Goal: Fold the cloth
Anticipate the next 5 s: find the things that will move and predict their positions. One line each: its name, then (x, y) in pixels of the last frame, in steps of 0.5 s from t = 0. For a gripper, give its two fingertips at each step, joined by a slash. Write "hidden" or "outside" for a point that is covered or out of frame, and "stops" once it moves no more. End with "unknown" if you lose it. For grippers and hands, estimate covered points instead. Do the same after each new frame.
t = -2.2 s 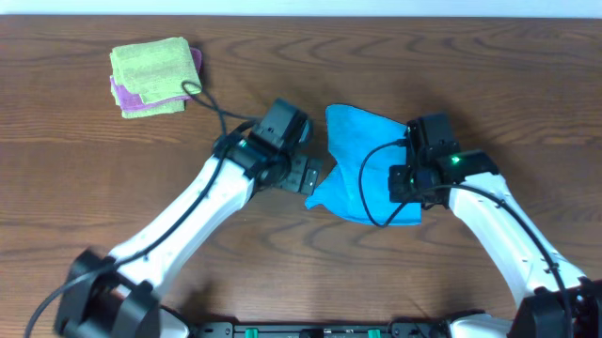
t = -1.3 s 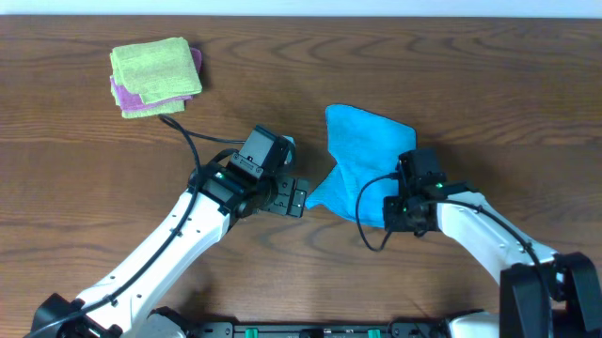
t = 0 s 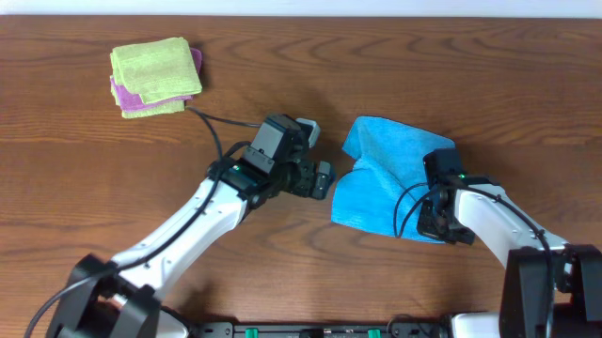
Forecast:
blue cloth: (395, 182) (395, 182) (395, 182) (395, 182) (395, 182) (395, 182) (395, 182) (395, 182) (395, 182) (388, 182) (380, 181)
robot's left gripper: (299, 165)/(335, 176) (334, 158)/(342, 160) (330, 155)/(342, 155) (339, 154)/(349, 154) (344, 152)/(354, 151) (340, 156)/(351, 155) (340, 151)/(351, 150) (342, 149)/(352, 149) (354, 146)/(356, 146) (326, 131)/(326, 131) (319, 119)/(319, 119)
robot's right gripper: (444, 234)/(444, 234) (444, 234)/(444, 234) (444, 234)/(444, 234) (444, 234)/(444, 234) (443, 234)/(443, 234) (443, 234)/(443, 234) (443, 234)/(443, 234) (443, 233)/(443, 233) (443, 233)/(443, 233) (442, 233)/(442, 233) (426, 230)/(426, 230)

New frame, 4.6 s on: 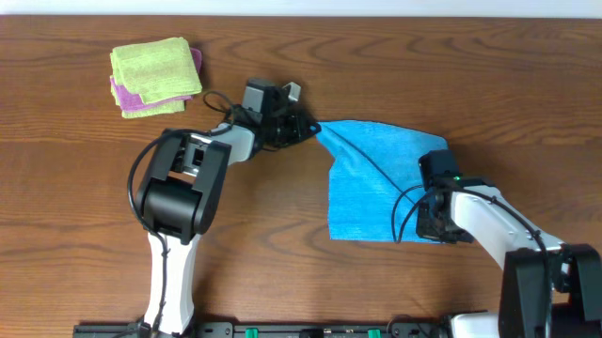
blue cloth: (387, 182) (378, 180) (367, 176) (358, 175) (350, 175) (344, 174) (341, 173) (339, 172) stops
robot's left gripper: (318, 127)/(319, 127) (318, 116)/(319, 116) (315, 112)/(316, 112) (310, 109)/(310, 109) (303, 112)/(304, 112) (285, 110)/(285, 110) (285, 105)/(285, 105) (282, 104)/(283, 104) (263, 106)/(295, 104) (251, 90)/(289, 90) (248, 143)/(286, 148)
robot's right gripper: (441, 233)/(441, 233) (424, 230)/(424, 230) (399, 229)/(399, 229) (394, 234)/(394, 234) (396, 235)/(396, 235) (393, 234)/(393, 234) (381, 223)/(381, 223) (382, 225)/(382, 225) (385, 225)/(385, 225) (396, 208)/(396, 208) (398, 173)/(398, 173)

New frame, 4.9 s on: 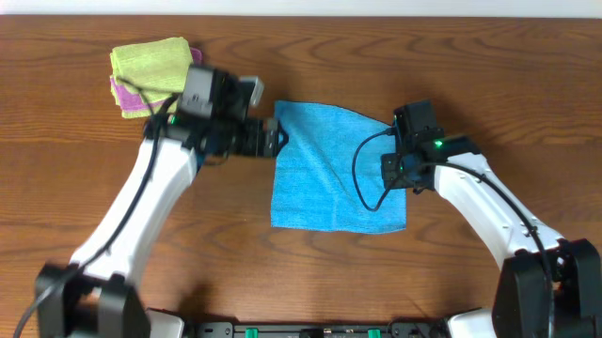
blue cloth: (337, 170) (337, 170) (337, 170) (337, 170) (337, 170) (338, 171) (337, 177) (326, 188) stops
robot's left gripper: (249, 136)/(287, 140) (268, 184)/(301, 193) (292, 188)/(297, 189) (303, 192)/(303, 192) (292, 201)/(293, 201) (290, 210)/(291, 210) (288, 225)/(288, 225) (271, 239)/(272, 239) (267, 237)/(268, 237) (272, 228)/(273, 228) (275, 232)/(276, 232)
robot's right gripper: (398, 174)/(398, 174) (407, 164)/(407, 164) (414, 152)/(416, 152) (421, 147)/(429, 149) (415, 141)/(424, 143) (412, 136)/(420, 138) (415, 139)/(424, 142) (420, 134)/(432, 136) (415, 138)/(429, 140) (405, 146)/(416, 149) (400, 145)/(412, 147)

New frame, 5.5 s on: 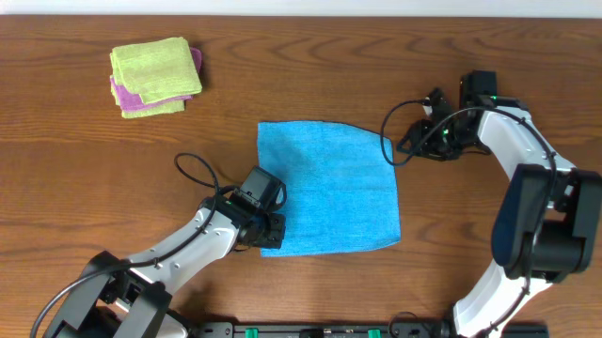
robot's right gripper: (397, 148)/(410, 151) (388, 140)/(399, 142) (380, 144)/(391, 148) (371, 134)/(380, 139) (369, 133)/(379, 139) (363, 101)/(369, 107) (373, 123)/(380, 132) (407, 134)/(421, 142) (398, 155)/(417, 162) (389, 144)/(407, 149) (377, 146)/(390, 151)

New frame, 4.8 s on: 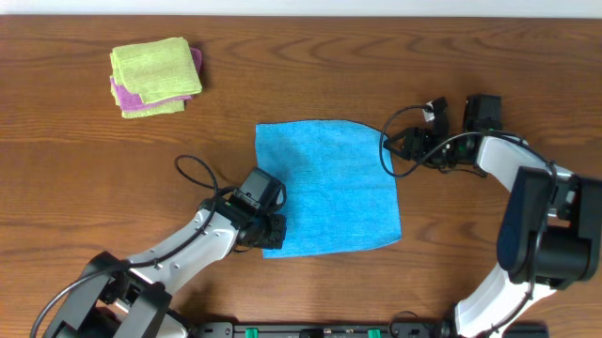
robot's right gripper: (385, 144)/(400, 150) (370, 141)/(382, 146) (365, 125)/(375, 131) (359, 115)/(369, 116) (367, 115)/(375, 118) (391, 129)/(391, 129) (399, 203)/(399, 203) (388, 222)/(388, 222) stops

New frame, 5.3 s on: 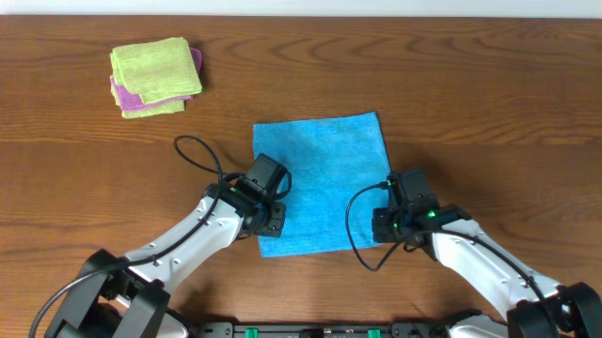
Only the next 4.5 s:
robot's left gripper: (270, 221)/(271, 221) (268, 228)/(269, 228) (283, 250)/(284, 250) (278, 250)/(279, 250) (275, 241)/(276, 241) (273, 238)/(274, 238) (266, 234)/(267, 234) (264, 228)/(265, 228) (257, 216)/(258, 216) (238, 192)/(282, 205)
robot's right gripper: (381, 225)/(381, 225) (378, 226)/(378, 226) (378, 226)/(378, 226) (378, 226)/(378, 226) (379, 228)/(379, 228) (380, 232)/(380, 232) (374, 233)/(374, 233) (375, 206)/(375, 206) (400, 198)/(400, 198) (373, 205)/(421, 191)

